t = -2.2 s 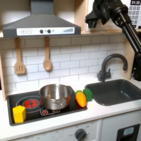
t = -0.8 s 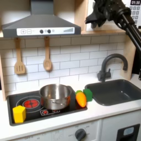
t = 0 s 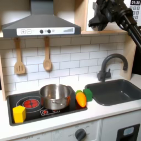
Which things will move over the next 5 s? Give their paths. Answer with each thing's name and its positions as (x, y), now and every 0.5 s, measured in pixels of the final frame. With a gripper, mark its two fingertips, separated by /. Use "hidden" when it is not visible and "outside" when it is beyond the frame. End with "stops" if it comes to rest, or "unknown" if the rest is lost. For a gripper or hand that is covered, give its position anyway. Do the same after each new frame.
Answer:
gripper: (99, 26)/(99, 26) (99, 29)/(100, 28) (94, 40)/(102, 38) (88, 50)/(99, 49) (79, 49)/(89, 48) (70, 48)/(79, 47) (66, 48)/(67, 48) (61, 46)/(61, 46) (55, 41)/(55, 41) (53, 36)/(53, 36) (51, 36)/(51, 36)

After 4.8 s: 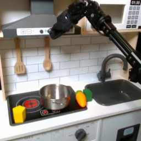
gripper: (52, 36)/(52, 36) (48, 35)/(48, 35) (48, 32)/(48, 32) (49, 32)/(49, 32) (50, 32)/(50, 32) (49, 34)/(49, 34) (49, 34)/(49, 34) (49, 34)/(49, 34) (52, 38)/(52, 38) (56, 45)/(56, 45) (58, 57)/(61, 56)

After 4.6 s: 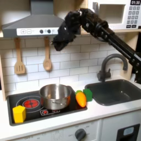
gripper: (57, 47)/(57, 47) (58, 60)/(63, 58) (61, 67)/(71, 64) (73, 73)/(83, 70) (82, 79)/(93, 76) (87, 83)/(97, 81) (87, 87)/(98, 85) (86, 89)/(96, 87) (85, 91)/(96, 90) (84, 93)/(95, 92) (85, 95)/(95, 93)

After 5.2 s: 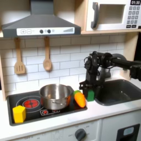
green block: (90, 95) (92, 95) (95, 95) (94, 83) (85, 73) (74, 75) (63, 77) (56, 83) (53, 90) (51, 97) (51, 97)
gripper: (86, 95)/(94, 94) (89, 96)/(94, 96) (91, 94)/(97, 93) (91, 83)/(96, 82) (82, 73)/(87, 72) (70, 71)/(75, 70) (59, 76)/(64, 75) (54, 82)/(59, 81) (54, 88)/(62, 85) (52, 86)/(61, 83) (49, 83)/(58, 80)

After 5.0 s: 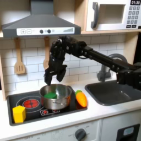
gripper: (49, 83)/(58, 80) (48, 79)/(57, 75) (48, 79)/(57, 75) (47, 77)/(57, 73) (44, 71)/(54, 67) (45, 69)/(55, 65) (43, 67)/(53, 63) (43, 64)/(53, 60) (41, 59)/(51, 56) (41, 57)/(51, 54) (42, 56)/(52, 53)

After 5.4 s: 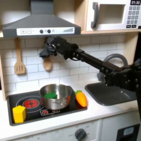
wooden spoon: (47, 55) (49, 55) (49, 55) (51, 54) (52, 53) (55, 53) (57, 54) (59, 58) (60, 63) (60, 67) (58, 74)
gripper: (43, 56)/(53, 53) (46, 54)/(49, 53) (46, 55)/(49, 54) (49, 55)/(52, 54) (50, 52)/(53, 51) (50, 51)/(53, 50) (55, 52)/(58, 51) (55, 58)/(58, 57) (58, 62)/(61, 61) (57, 68)/(60, 67) (56, 74)/(60, 73)

